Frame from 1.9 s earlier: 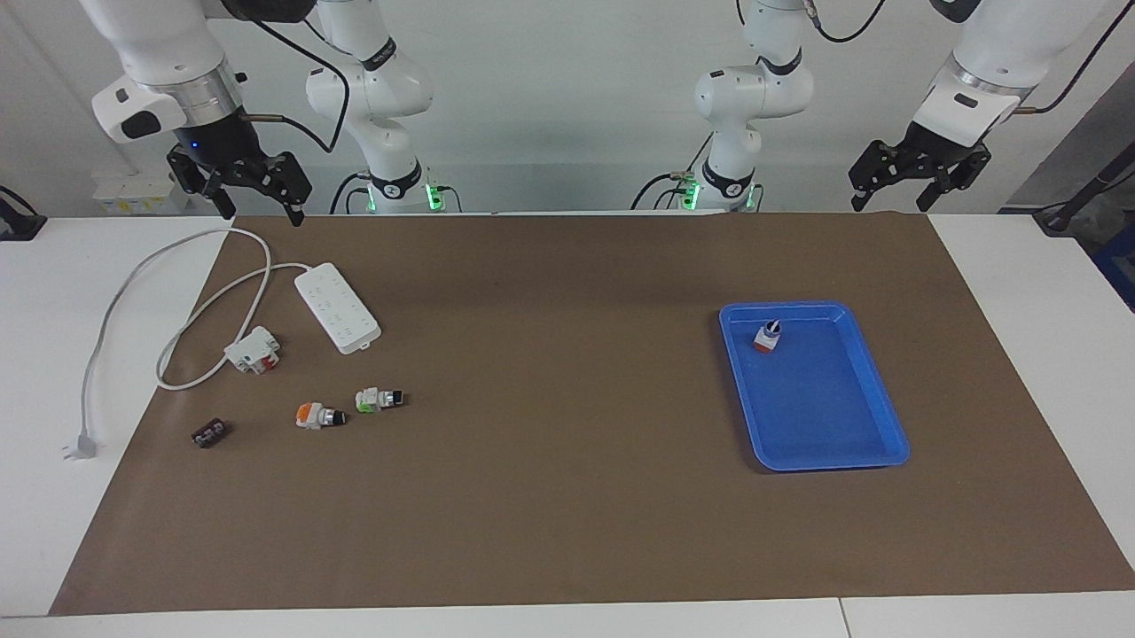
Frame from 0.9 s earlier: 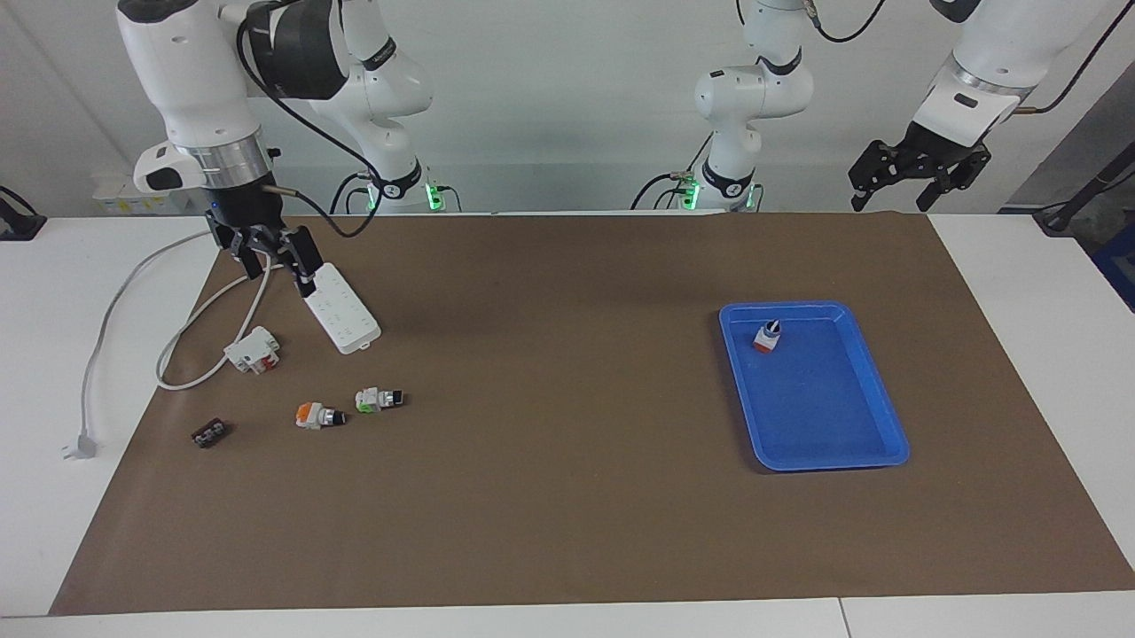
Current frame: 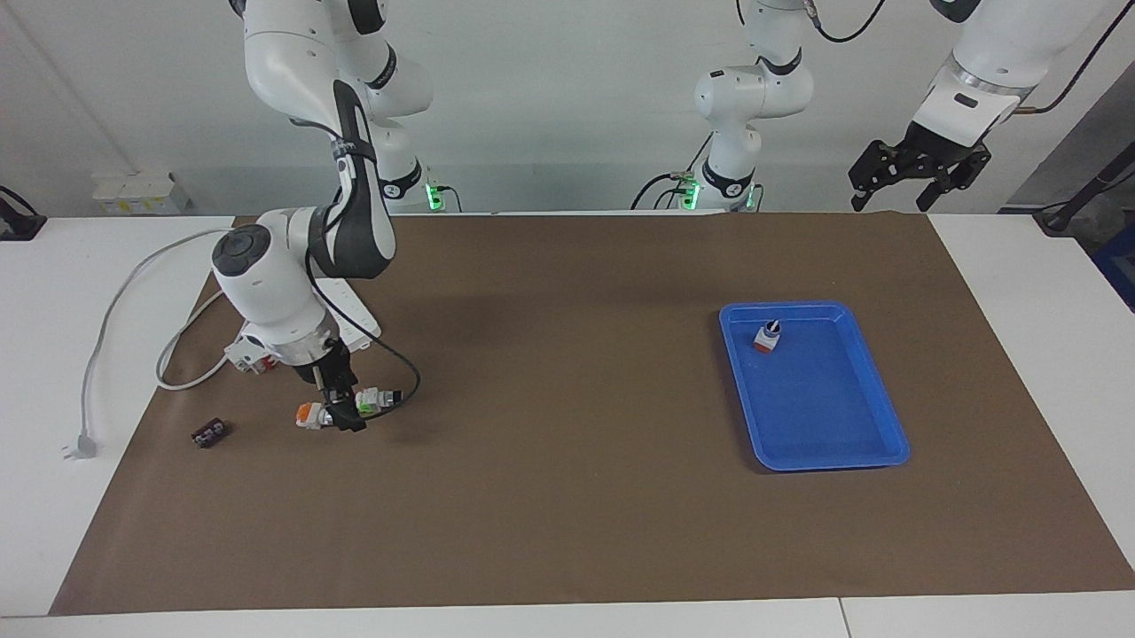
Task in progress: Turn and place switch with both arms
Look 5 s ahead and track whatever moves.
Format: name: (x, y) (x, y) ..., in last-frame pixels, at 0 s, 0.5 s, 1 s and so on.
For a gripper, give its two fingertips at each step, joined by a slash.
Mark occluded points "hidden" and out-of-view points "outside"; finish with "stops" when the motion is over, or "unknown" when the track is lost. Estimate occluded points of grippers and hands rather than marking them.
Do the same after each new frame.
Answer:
green and white rotary switch: (378, 401) (380, 395) (380, 388) (380, 385) (392, 381) (431, 358) (500, 300) (576, 234) (641, 219) (655, 228) (653, 230)
robot's left gripper: (860, 206)/(922, 205) (860, 206)/(922, 205) (860, 206)/(922, 205) (860, 206)/(922, 205) (860, 206)/(922, 205) (860, 206)/(922, 205) (850, 204)/(912, 204) (784, 200)/(841, 203) (681, 190)/(726, 198) (650, 211)/(685, 215) (661, 216)/(674, 218)
robot's right gripper: (358, 389)/(364, 430) (369, 387)/(374, 429) (369, 378)/(375, 421) (370, 378)/(375, 410) (372, 386)/(375, 403) (432, 352)/(436, 369) (528, 267)/(534, 286) (583, 220)/(590, 240) (647, 226)/(655, 244) stops

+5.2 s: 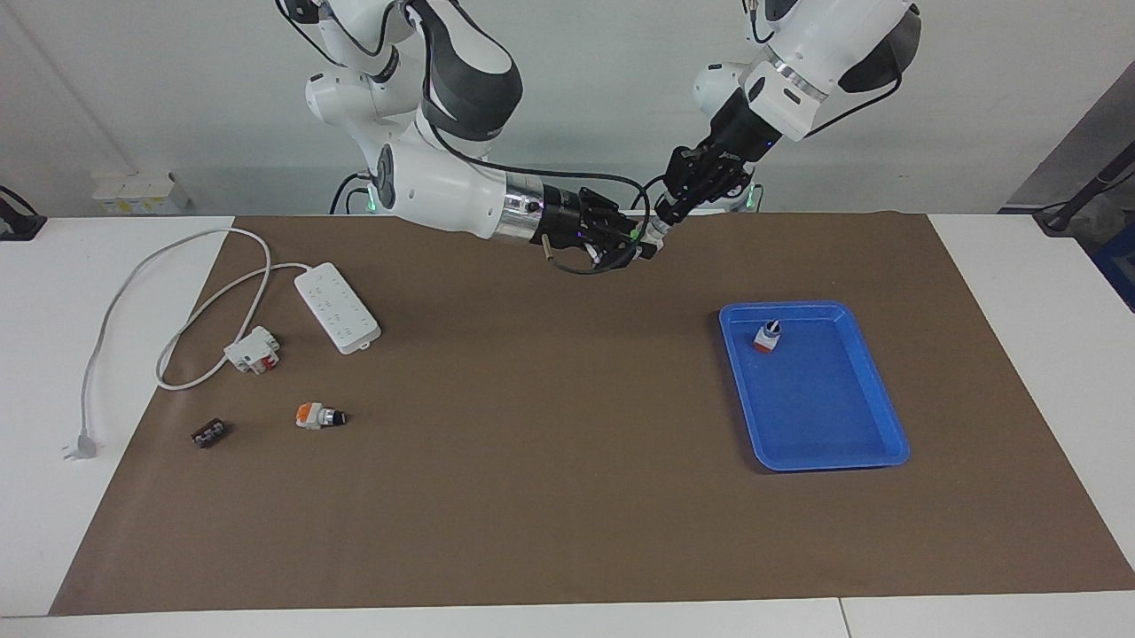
green and white rotary switch: (653, 230) (653, 230) (653, 230) (653, 230) (653, 230) (653, 230) (653, 230) (653, 228) (649, 223) (658, 237) (718, 288)
robot's left gripper: (663, 216)/(674, 218) (663, 217)/(674, 218) (662, 215)/(675, 220) (663, 213)/(677, 223) (664, 212)/(678, 225) (665, 212)/(676, 225) (666, 210)/(676, 224) (666, 209)/(676, 222) (663, 201)/(673, 215) (671, 210)/(681, 224) (728, 264)/(737, 275)
robot's right gripper: (645, 232)/(652, 250) (645, 232)/(652, 251) (645, 232)/(652, 251) (646, 233)/(653, 251) (646, 232)/(653, 251) (645, 232)/(653, 250) (645, 231)/(653, 249) (646, 229)/(653, 248) (637, 221)/(651, 257) (616, 210)/(634, 249) (511, 216)/(543, 239)

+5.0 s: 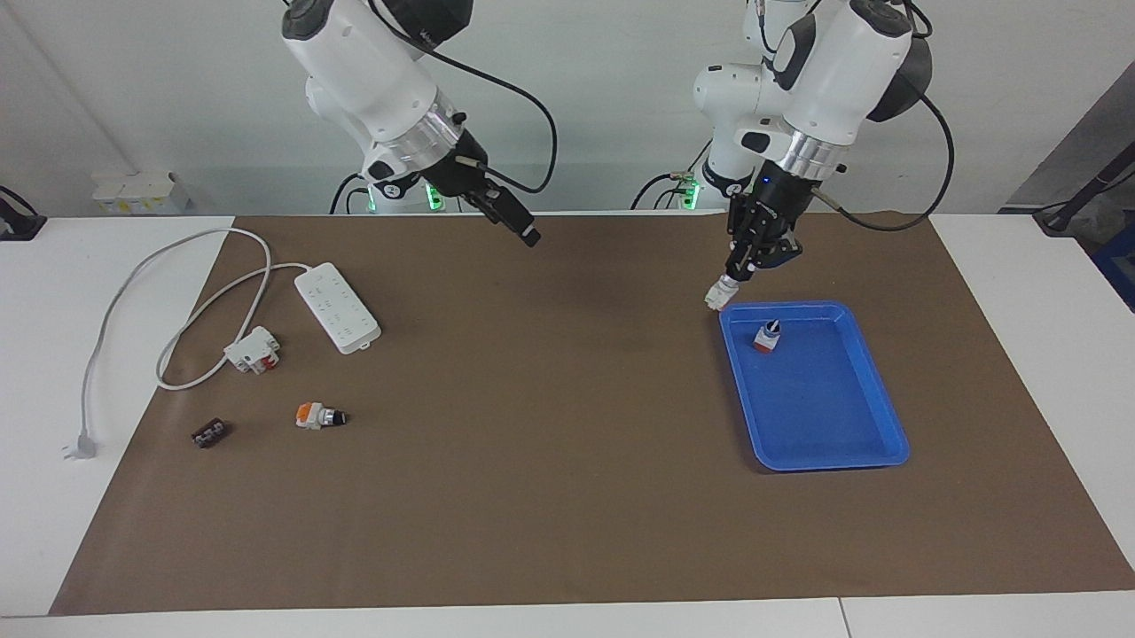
green and white rotary switch: (722, 291) (798, 346) (819, 361) (811, 343) stops
robot's left gripper: (733, 267)/(743, 278) (808, 325)/(816, 336) (829, 345)/(836, 356) (820, 326)/(826, 337) (813, 305)/(839, 340) (803, 309)/(848, 334) (802, 315)/(853, 322) (823, 300)/(879, 302) (850, 246)/(914, 250) (844, 228)/(910, 233) (839, 207)/(905, 213)
robot's right gripper: (503, 219)/(536, 240) (347, 275)/(403, 285) (285, 277)/(346, 286) (230, 256)/(290, 266) (233, 241)/(296, 246) (221, 226)/(288, 230) stops

